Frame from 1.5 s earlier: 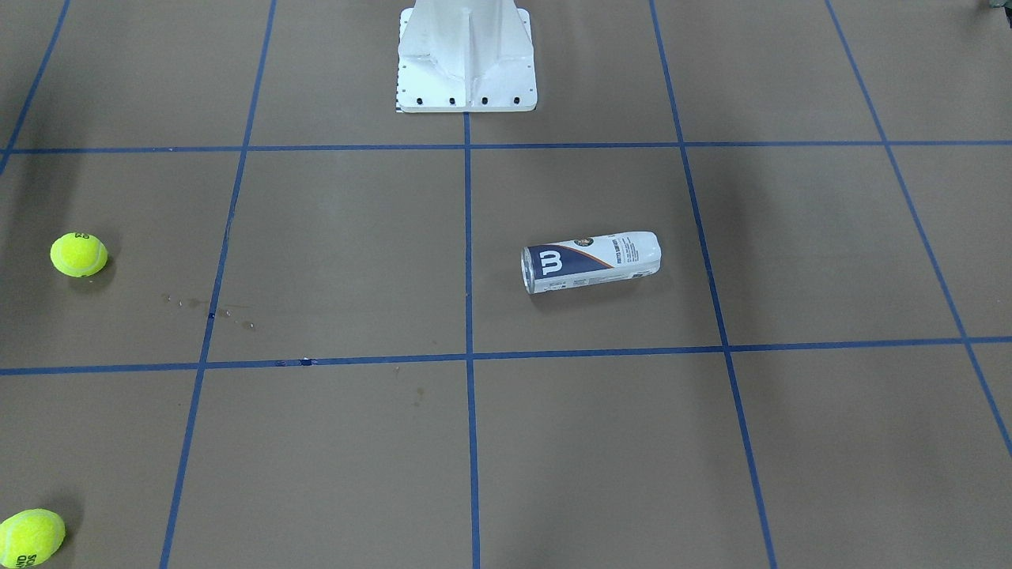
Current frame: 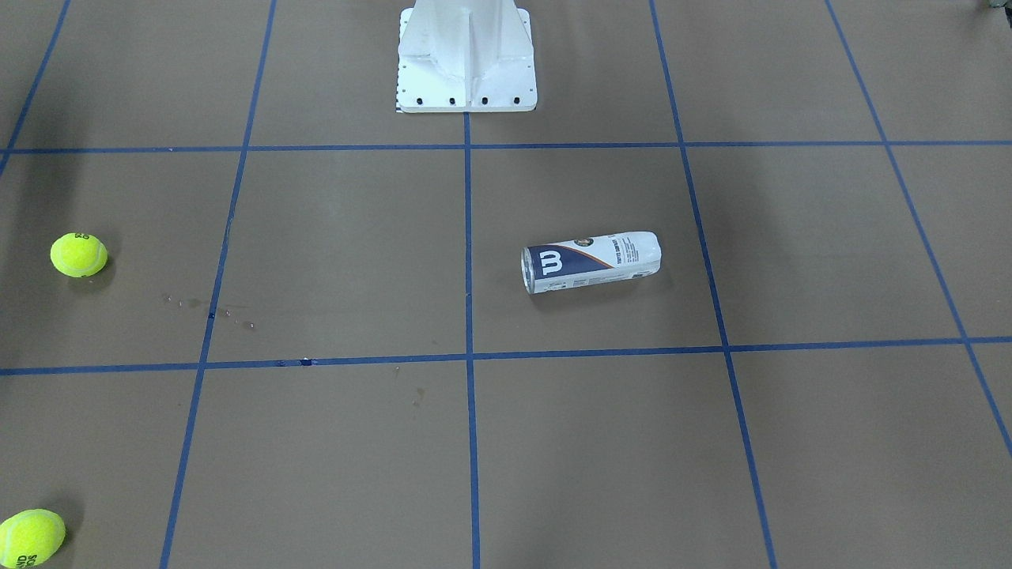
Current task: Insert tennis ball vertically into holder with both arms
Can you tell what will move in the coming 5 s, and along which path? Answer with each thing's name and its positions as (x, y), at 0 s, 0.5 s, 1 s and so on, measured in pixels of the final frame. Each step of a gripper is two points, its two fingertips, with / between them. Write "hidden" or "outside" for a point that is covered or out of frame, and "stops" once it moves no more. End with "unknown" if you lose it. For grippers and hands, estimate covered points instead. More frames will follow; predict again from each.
robot's left gripper: outside (956, 306)/(883, 254) (711, 297)/(663, 239) (582, 274)/(558, 221) (541, 284)/(526, 234) (535, 291)/(524, 242) (537, 293)/(526, 244) stops

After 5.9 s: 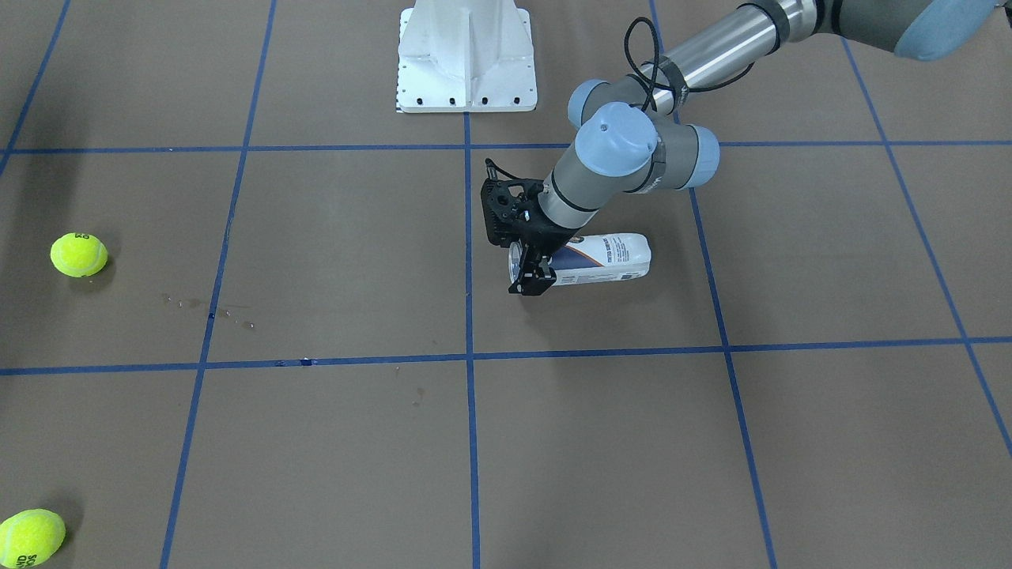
clear Wilson tennis ball can: (580, 259) (555, 240) (525, 220) (486, 202) (441, 182) (410, 172) (424, 196) (435, 213) stops
robot's left gripper: (515, 291)/(507, 250) (494, 271)/(487, 229) (450, 234)/(440, 188) (434, 215)/(426, 164) (408, 188)/(400, 134) (386, 170)/(380, 115) (412, 208)/(401, 153) (422, 220)/(409, 167) stops
robot's right gripper: outside outside outside outside outside outside outside outside (44, 234)/outside (80, 237)/(14, 245) (96, 249)/(34, 258)

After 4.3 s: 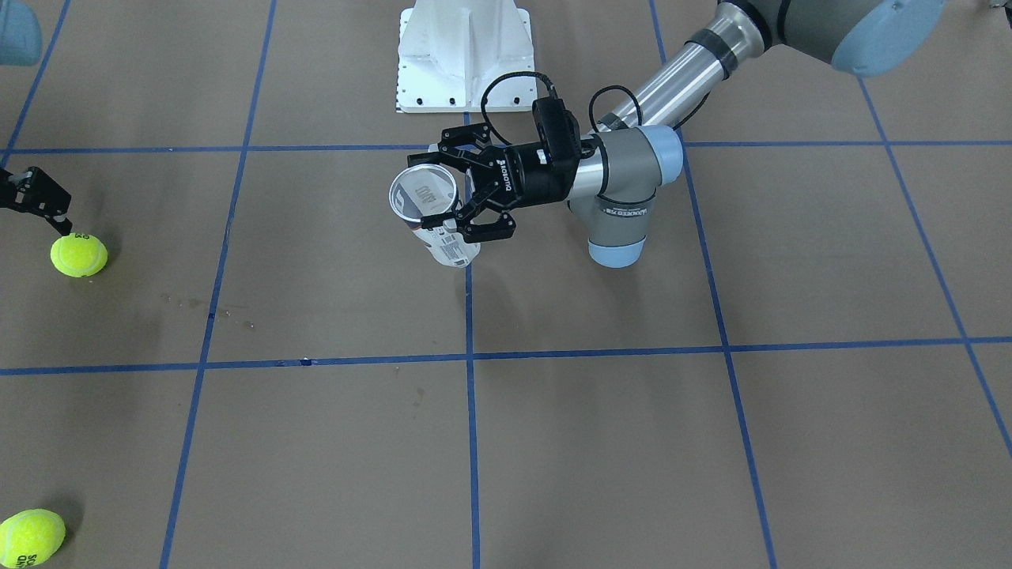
clear Wilson tennis ball can: (435, 213) (435, 213) (435, 213) (436, 213) (444, 211) (451, 210) (454, 207) (451, 204) (448, 201) (452, 203) (457, 203)
yellow tennis ball: (79, 254) (79, 254) (79, 254) (80, 254) (83, 250) (86, 246) (86, 240) (80, 230) (74, 221) stops
robot's left gripper: (422, 220)/(410, 166) (421, 218)/(409, 165) (422, 219)/(410, 166) (422, 219)/(410, 166) (422, 220)/(410, 167) (437, 223)/(425, 171) (440, 207)/(430, 156) (434, 203)/(425, 153) (435, 207)/(426, 157) (440, 212)/(429, 154) (444, 213)/(433, 153)
robot's right gripper: (75, 235)/(7, 242) (91, 246)/(29, 255) (102, 252)/(41, 261) (117, 252)/(58, 259) (116, 255)/(63, 261) (120, 254)/(77, 260) (113, 239)/(70, 247) (106, 223)/(65, 235) stops

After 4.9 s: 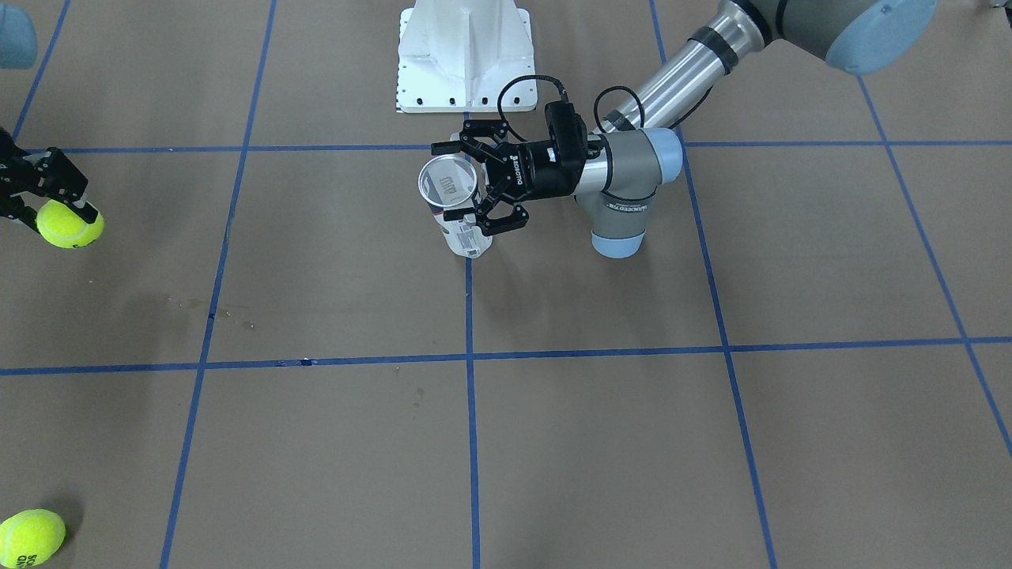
clear Wilson tennis ball can: (455, 204) (463, 201) (471, 198) (477, 196) (476, 196) stops
robot's left gripper: (444, 213)/(432, 153) (446, 213)/(435, 153) (456, 215)/(444, 155) (463, 215)/(451, 155) (444, 188)/(434, 123) (451, 190)/(440, 123) (508, 197)/(497, 131) (539, 207)/(529, 144) (534, 211)/(527, 154) (513, 211)/(507, 157) (487, 206)/(481, 154)

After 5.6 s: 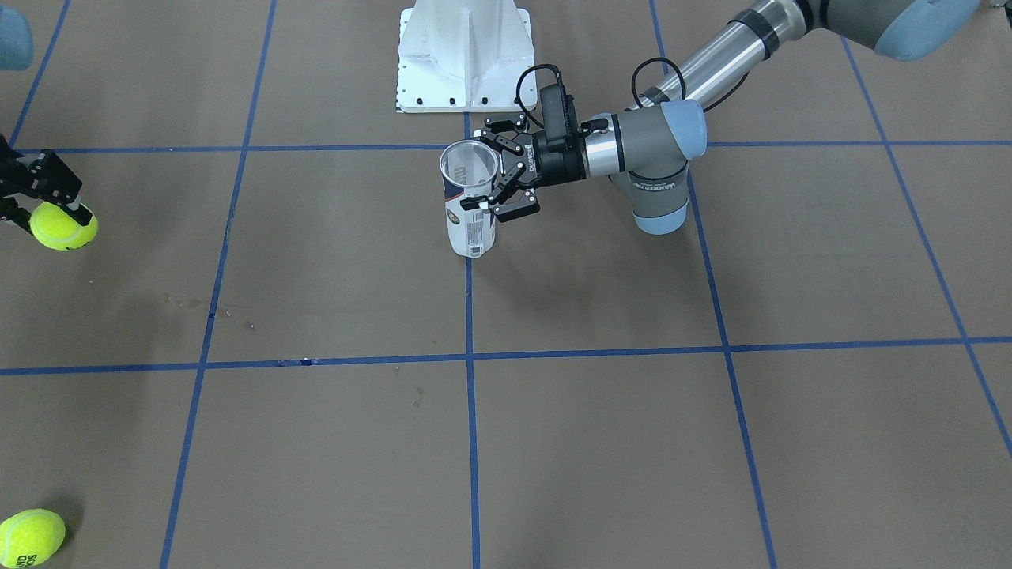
yellow tennis ball: (63, 224) (63, 225) (67, 225) (178, 192) (289, 160) (370, 141) (422, 135) (449, 133) (454, 134) (459, 134) (463, 161)
robot's right gripper: (93, 225)/(52, 236) (94, 225)/(52, 237) (91, 224)/(50, 237) (98, 213)/(58, 228) (279, 166)/(237, 178) (430, 132)/(382, 137) (464, 135)/(417, 136) (482, 141)/(434, 140) stops

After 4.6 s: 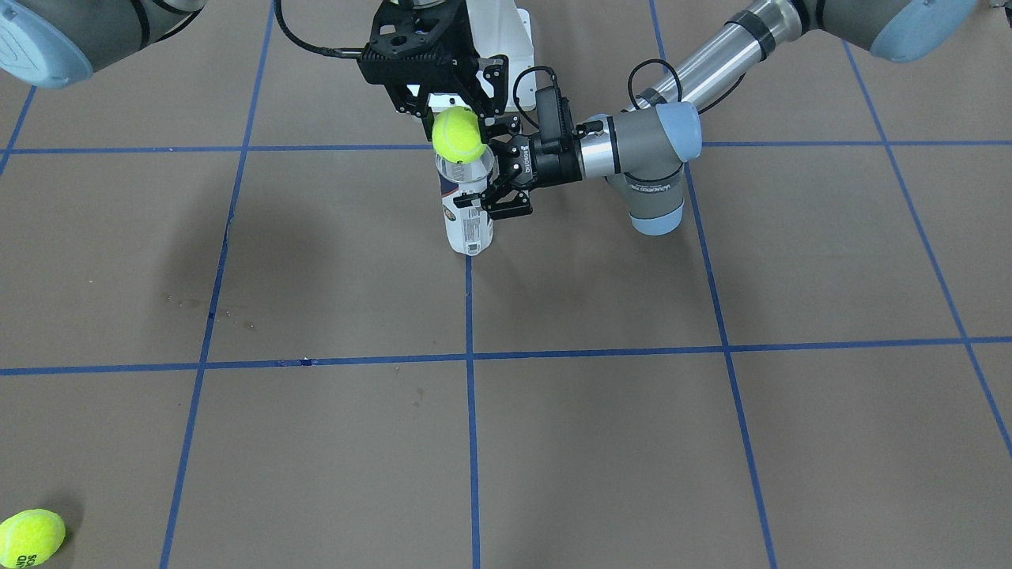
yellow tennis ball: (460, 134) (464, 170) (468, 206) (470, 224) stops
robot's right gripper: (486, 139)/(439, 138) (491, 138)/(433, 137) (497, 132)/(430, 131) (466, 140)/(395, 140) (286, 232)/(203, 239) (89, 409)/(8, 429) (9, 492)/outside (33, 552)/outside (55, 549)/outside (62, 546)/outside (62, 546)/(6, 546)

